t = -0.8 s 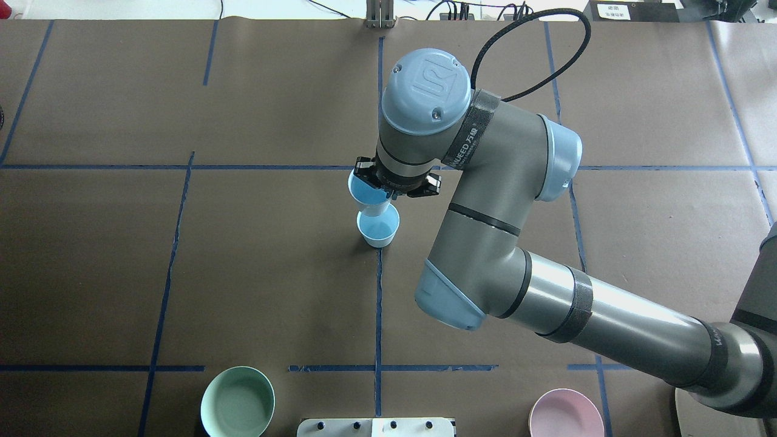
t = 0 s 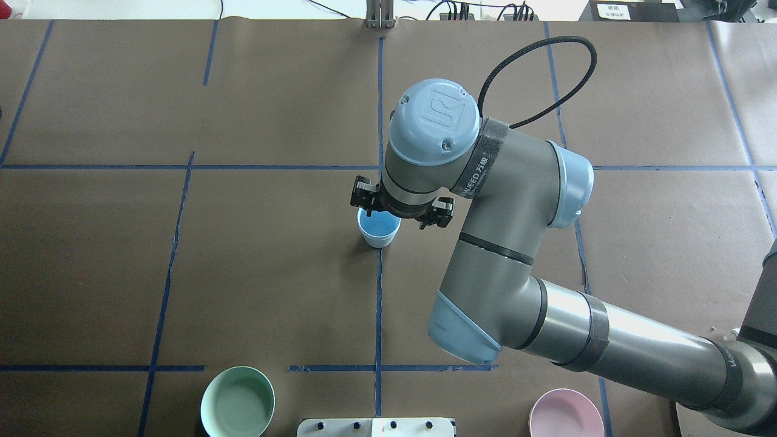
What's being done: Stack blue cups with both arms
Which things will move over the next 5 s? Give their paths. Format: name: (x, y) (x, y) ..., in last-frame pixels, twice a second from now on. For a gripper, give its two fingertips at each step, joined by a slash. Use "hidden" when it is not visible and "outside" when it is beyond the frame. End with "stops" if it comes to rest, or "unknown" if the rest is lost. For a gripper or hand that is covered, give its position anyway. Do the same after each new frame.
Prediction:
robot's right gripper: (376, 214)/(416, 224) (373, 212)/(423, 224) (431, 180)/(484, 189) (561, 148)/(613, 146) (712, 145)/(762, 137) outside outside outside outside outside outside

